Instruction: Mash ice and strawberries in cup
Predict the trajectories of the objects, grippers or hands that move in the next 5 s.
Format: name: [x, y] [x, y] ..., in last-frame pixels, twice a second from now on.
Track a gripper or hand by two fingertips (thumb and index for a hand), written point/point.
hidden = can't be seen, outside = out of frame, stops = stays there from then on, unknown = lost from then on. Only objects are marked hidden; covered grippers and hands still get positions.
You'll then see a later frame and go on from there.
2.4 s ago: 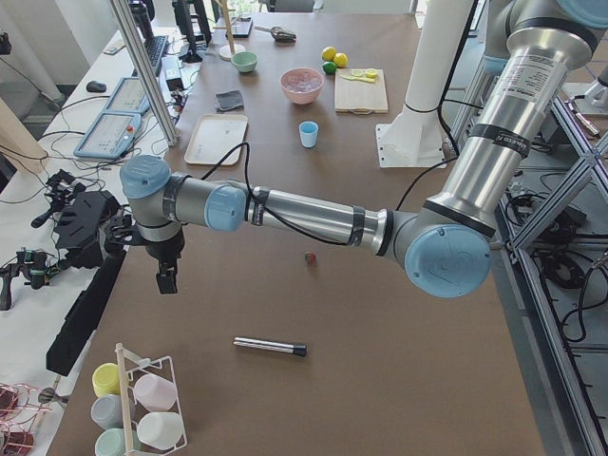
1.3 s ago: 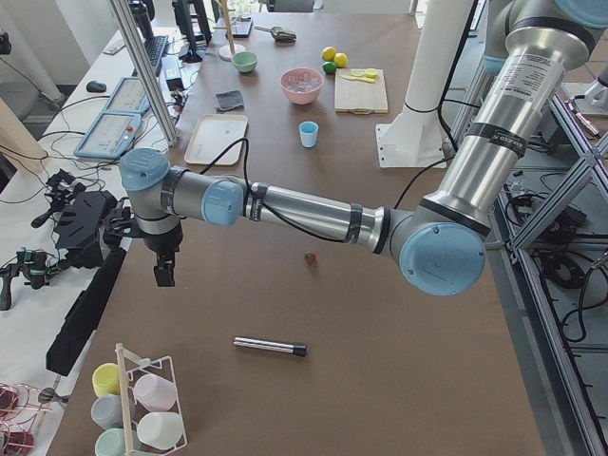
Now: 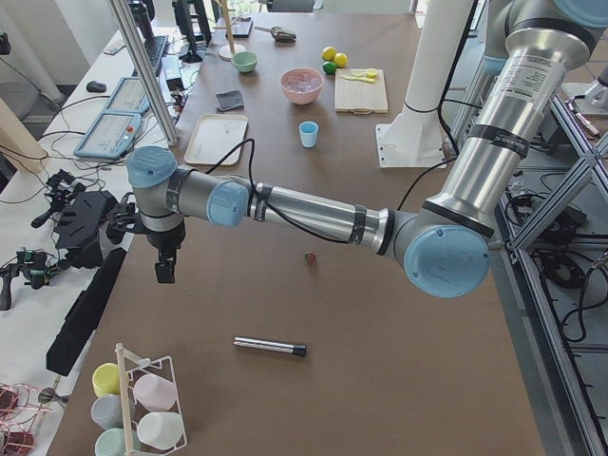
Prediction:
robot's left gripper: [171, 282]/[177, 251] [178, 292]/[184, 260] [189, 300]/[194, 268] [190, 297]/[195, 266] [186, 281]/[193, 251] [186, 278]/[194, 247] [189, 278]/[196, 248] [184, 267]/[193, 236] [183, 264]/[193, 234] [185, 262]/[195, 232] [196, 276]/[206, 246]
robot's right gripper: [267, 7]/outside [265, 9]/[266, 1] [264, 13]/[263, 4] [259, 9]/[258, 0] [257, 14]/[256, 6] [263, 37]/[262, 29] [280, 64]/[278, 54] [291, 68]/[290, 58] [292, 70]/[292, 59] [296, 79]/[296, 68] [300, 87]/[299, 74]

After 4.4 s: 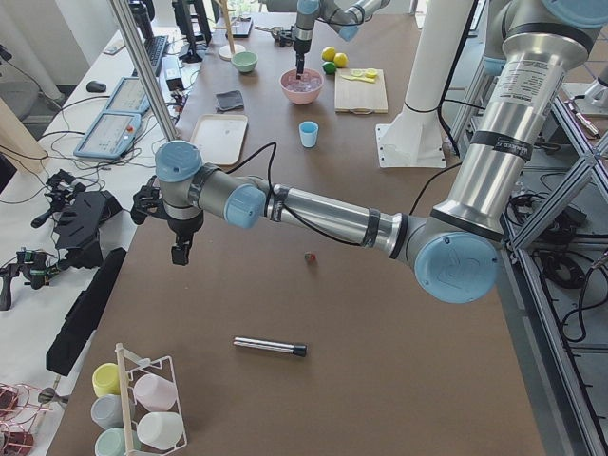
clear ice cube: [306, 89] [306, 89] [306, 89] [306, 89] [306, 89] [300, 83] [294, 77] [289, 73] [291, 84] [293, 95] [296, 105]
robot's left gripper: [185, 262]/[194, 232] [194, 274]/[204, 244] [202, 274]/[211, 243] [196, 269]/[205, 237] [194, 274]/[202, 241] [198, 278]/[205, 245] [199, 281]/[206, 247] [199, 279]/[206, 246] [198, 277]/[205, 244] [201, 280]/[208, 247] [202, 283]/[209, 250]
robot's right gripper: [296, 78]/[295, 66] [300, 87]/[298, 74] [301, 89]/[300, 76] [302, 90]/[301, 78] [303, 91]/[303, 83] [298, 85]/[298, 81] [291, 76]/[292, 72] [285, 70]/[286, 66] [283, 74]/[283, 71] [288, 93]/[287, 91] [296, 107]/[294, 104]

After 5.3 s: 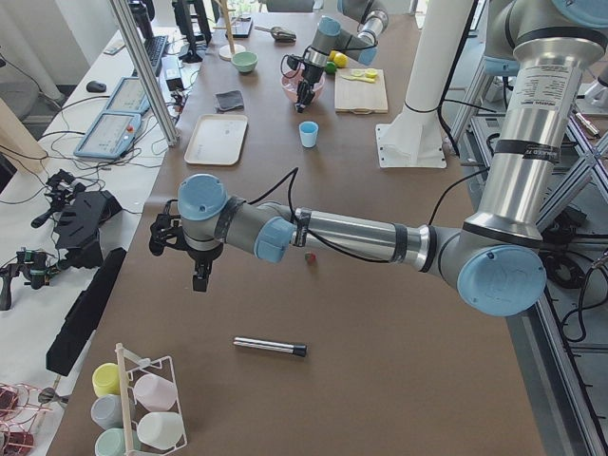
clear ice cube: [298, 111] [302, 116] [306, 121] [308, 123] hidden hidden hidden hidden hidden hidden hidden
robot's left gripper: [203, 285]/[210, 251] [202, 282]/[209, 249] [205, 284]/[212, 251] [210, 290]/[216, 257] [210, 292]/[216, 258] [206, 289]/[214, 256] [202, 281]/[211, 248] [195, 279]/[206, 246] [194, 275]/[205, 242] [193, 269]/[205, 237] [194, 265]/[207, 234]
robot's right gripper: [297, 112]/[295, 109] [298, 117]/[296, 113] [304, 122]/[301, 118] [306, 125]/[300, 119] [301, 120]/[293, 111] [285, 93]/[279, 87] [278, 76]/[275, 71] [277, 71]/[275, 66] [276, 66]/[276, 61] [279, 71]/[278, 63] [289, 86]/[286, 76]

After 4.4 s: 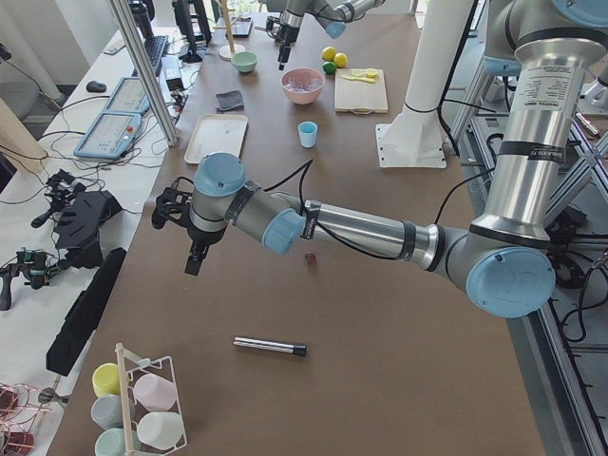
robot's left gripper: [193, 270]/[205, 238] [194, 265]/[207, 234] [196, 267]/[209, 236] [198, 271]/[211, 240] [200, 272]/[212, 241] [202, 274]/[214, 243] [207, 278]/[219, 247] [205, 276]/[218, 245] [201, 268]/[215, 238] stops
robot's right gripper: [278, 69]/[277, 61] [287, 84]/[285, 74] [293, 90]/[290, 81] [296, 93]/[292, 84] [296, 93]/[292, 85] [294, 91]/[292, 88] [292, 83]/[292, 83] [298, 82]/[296, 77] [303, 86]/[300, 76] [304, 88]/[303, 78] [307, 91]/[305, 82]

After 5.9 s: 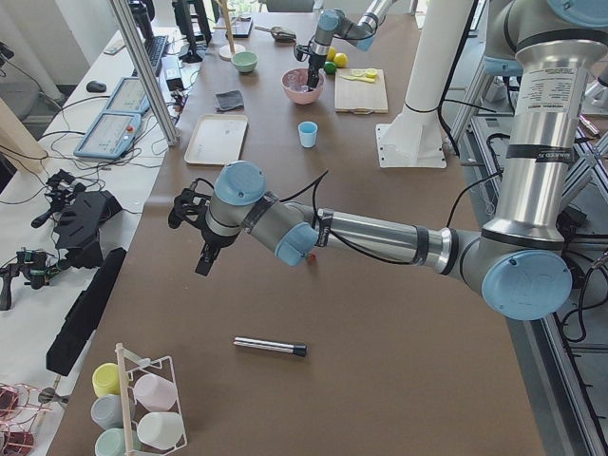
clear ice cube: [304, 88] [304, 88] [304, 88] [303, 88] [300, 86] [294, 80] [288, 75] [291, 87] [294, 100] [297, 111] [299, 116]
robot's left gripper: [203, 269]/[217, 238] [210, 273]/[223, 242] [212, 275]/[225, 244] [212, 275]/[225, 244] [215, 281]/[228, 249] [217, 282]/[230, 250] [217, 278]/[229, 246] [216, 273]/[230, 242] [219, 270]/[232, 239] [220, 272]/[233, 241] [222, 275]/[235, 244]
robot's right gripper: [307, 92]/[305, 85] [301, 86]/[300, 82] [303, 90]/[302, 82] [304, 92]/[303, 86] [299, 86]/[298, 84] [294, 77]/[294, 75] [287, 75]/[286, 73] [286, 90]/[285, 88] [292, 104]/[291, 102] [299, 114]/[297, 111] [300, 119]/[298, 117]

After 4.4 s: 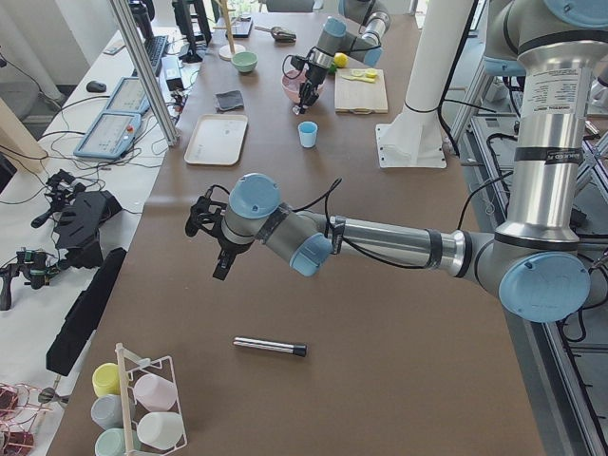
human hand: outside outside outside outside outside outside outside outside [63, 44]/[77, 41] [81, 46]/[96, 44] [100, 48]/[114, 47]
robot's left gripper: [220, 272]/[233, 241] [221, 274]/[234, 243] [223, 277]/[236, 246] [223, 278]/[236, 247] [223, 278]/[236, 247] [222, 276]/[236, 245] [218, 276]/[233, 245] [218, 276]/[234, 247] [221, 275]/[236, 246] [222, 276]/[238, 247] [224, 284]/[239, 254]
robot's right gripper: [299, 113]/[297, 111] [300, 118]/[298, 116] [305, 123]/[303, 121] [307, 125]/[302, 120] [302, 117]/[294, 108] [282, 86]/[275, 80] [276, 67]/[271, 63] [283, 62]/[278, 56] [296, 69]/[290, 61] [304, 76]/[297, 66] [310, 84]/[303, 72]

